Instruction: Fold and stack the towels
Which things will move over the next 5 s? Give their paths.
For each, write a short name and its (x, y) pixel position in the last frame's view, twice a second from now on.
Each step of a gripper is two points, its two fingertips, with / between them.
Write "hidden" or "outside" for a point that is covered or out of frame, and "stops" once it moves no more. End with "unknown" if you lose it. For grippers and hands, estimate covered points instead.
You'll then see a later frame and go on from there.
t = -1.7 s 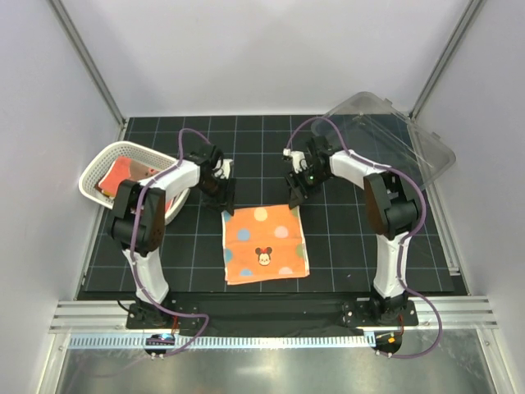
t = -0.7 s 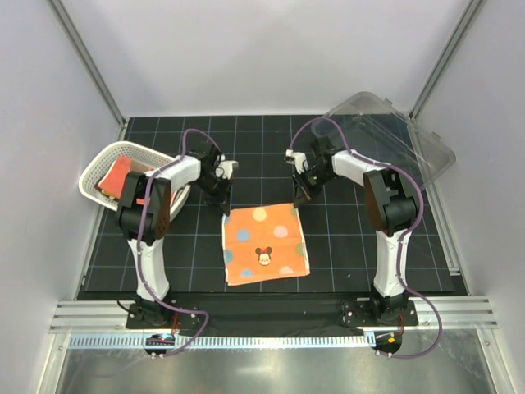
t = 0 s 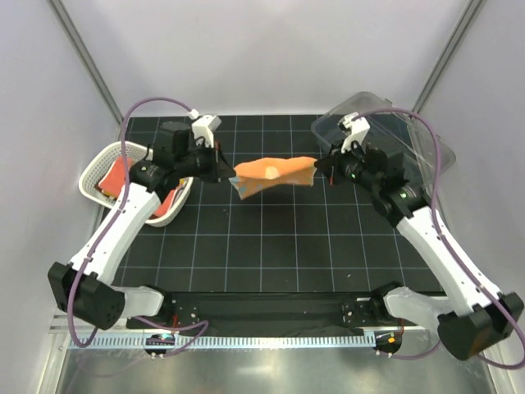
orange polka-dot towel: (273, 174) (282, 236) (267, 217) (267, 206) (267, 211) (267, 216) (268, 221) stops
robot's left gripper: (236, 173)/(236, 173) (240, 196)/(240, 196) (232, 185)/(232, 185) (234, 176)/(234, 176) (231, 187)/(231, 187) (231, 211)/(231, 211) (231, 223)/(232, 223) (222, 231)/(236, 231) (231, 228)/(241, 226) (233, 229)/(237, 228) (235, 226)/(235, 226)
robot's right gripper: (316, 163)/(316, 163) (319, 186)/(319, 186) (304, 187)/(304, 187) (301, 171)/(301, 171) (305, 182)/(305, 182) (305, 205)/(305, 205) (305, 220)/(305, 220) (309, 229)/(309, 229) (309, 230)/(309, 230) (309, 230)/(309, 230) (311, 225)/(311, 225)

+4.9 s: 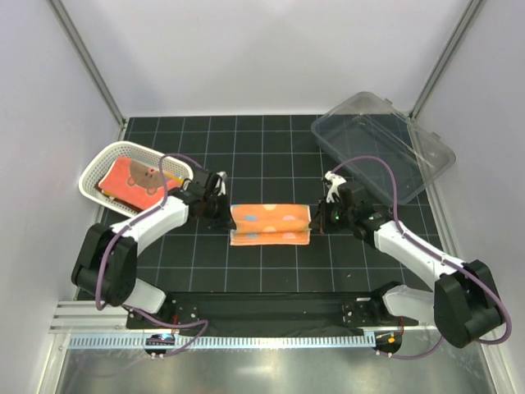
orange polka-dot towel: (270, 224) (270, 226) (271, 229) (270, 227) (270, 227) (270, 227) (270, 227) (270, 227) (271, 227) (258, 229) (217, 226)
robot's left gripper: (235, 227)/(235, 227) (231, 245)/(233, 244) (230, 219)/(244, 217) (236, 221)/(251, 218) (226, 222)/(246, 220) (227, 231)/(244, 225) (228, 231)/(245, 224) (228, 231)/(244, 224) (231, 232)/(243, 226) (234, 230)/(234, 230) (184, 218)/(184, 218)
robot's right gripper: (311, 226)/(311, 225) (311, 245)/(314, 246) (305, 226)/(313, 227) (295, 235)/(301, 236) (282, 226)/(288, 226) (282, 227)/(288, 228) (268, 240)/(273, 240) (245, 246)/(250, 247) (242, 243)/(246, 243) (251, 229)/(256, 226) (258, 232)/(265, 229)

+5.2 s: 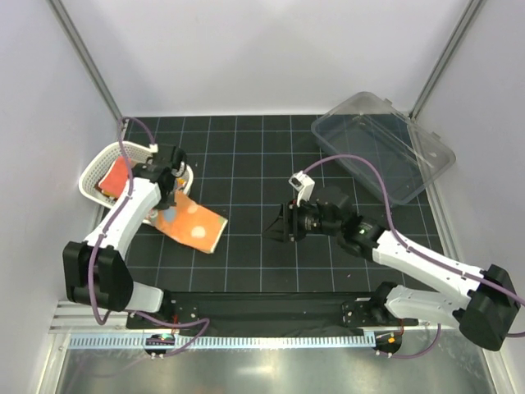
orange polka-dot towel: (189, 222) (159, 207) (139, 191) stops
robot's left gripper: (156, 208)/(156, 208) (125, 181)/(126, 181) (106, 177)/(106, 177) (94, 181)/(112, 173) (121, 191)/(141, 182) (146, 211)/(161, 201) (149, 206)/(165, 194) (133, 183)/(148, 174) (139, 180)/(142, 178) (138, 175)/(142, 172) (132, 166)/(155, 156)
robot's right gripper: (263, 233)/(273, 228) (271, 230)/(291, 219) (277, 224)/(298, 216) (280, 219)/(301, 212) (280, 216)/(302, 209) (280, 212)/(302, 206) stops

